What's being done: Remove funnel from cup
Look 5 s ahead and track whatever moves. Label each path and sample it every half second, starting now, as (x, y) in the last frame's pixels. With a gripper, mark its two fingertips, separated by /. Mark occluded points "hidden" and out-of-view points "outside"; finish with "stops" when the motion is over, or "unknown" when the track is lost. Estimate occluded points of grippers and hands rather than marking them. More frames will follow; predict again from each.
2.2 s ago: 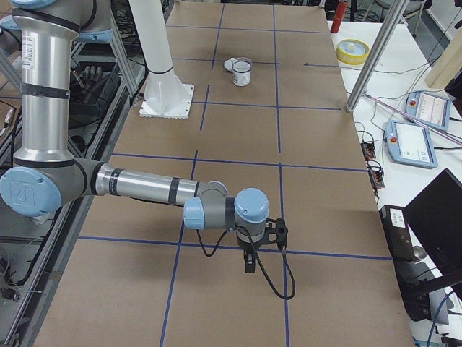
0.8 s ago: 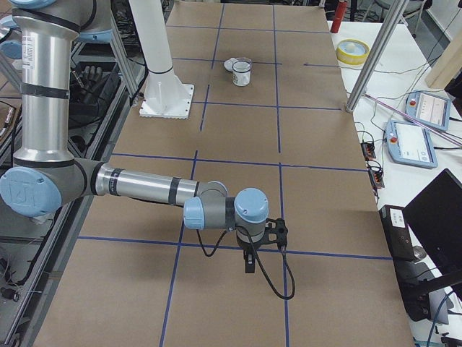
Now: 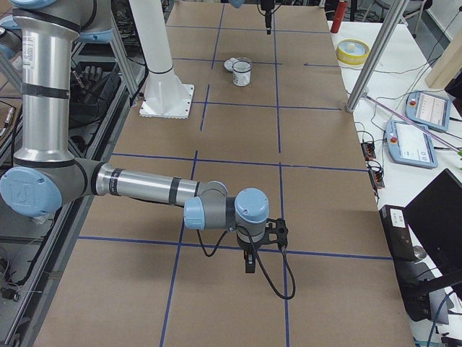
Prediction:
clear funnel: (243, 65) (243, 65) (243, 65) (243, 65) (243, 65) (254, 59) (267, 52) (281, 53) (295, 63) (300, 67) (302, 69)
robot's left gripper: (268, 35)/(267, 40) (254, 55)/(255, 62) (245, 65)/(246, 73) (242, 71)/(243, 74) (242, 73)/(242, 73) (245, 63)/(245, 63) (261, 44)/(261, 44) (290, 53)/(291, 53) (303, 62)/(304, 61) stops

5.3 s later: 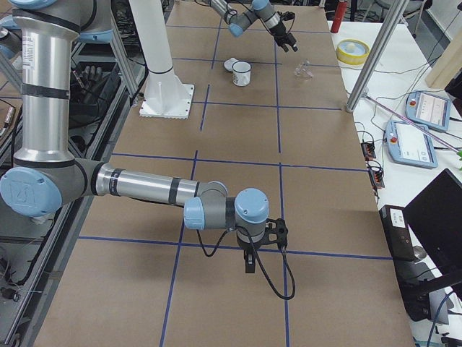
white lid with knob: (232, 64) (232, 64) (232, 64) (232, 64) (232, 64) (233, 63) (236, 58) (239, 53) (240, 53) (241, 57) (242, 61)
robot's left gripper: (287, 55)/(295, 55) (261, 40)/(263, 43) (241, 48)/(241, 54) (233, 57)/(232, 64) (234, 59)/(233, 66) (234, 61)/(233, 66) (234, 63)/(233, 65) (238, 55)/(238, 58) (244, 47)/(244, 50) (246, 53)/(247, 56) (244, 58)/(244, 62)

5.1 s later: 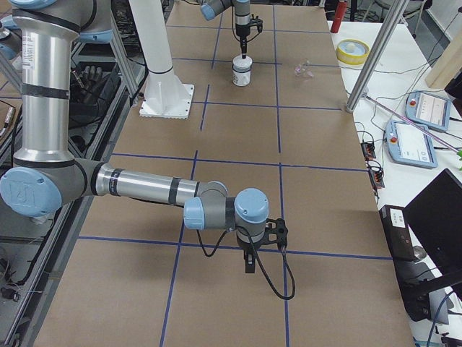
robot's left gripper: (243, 59)/(244, 62) (240, 61)/(240, 64) (240, 62)/(240, 65) (241, 63)/(241, 66) (241, 62)/(242, 65) (244, 61)/(244, 64) (245, 62)/(245, 65) (245, 62)/(245, 65) (245, 57)/(246, 65) (260, 41)/(258, 48) (270, 7)/(266, 14)

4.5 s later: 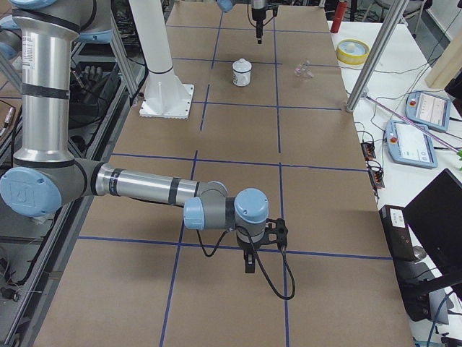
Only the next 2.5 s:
robot's left gripper: (260, 40)/(259, 48) (270, 6)/(266, 13) outside/(256, 4) outside/(252, 2) stops

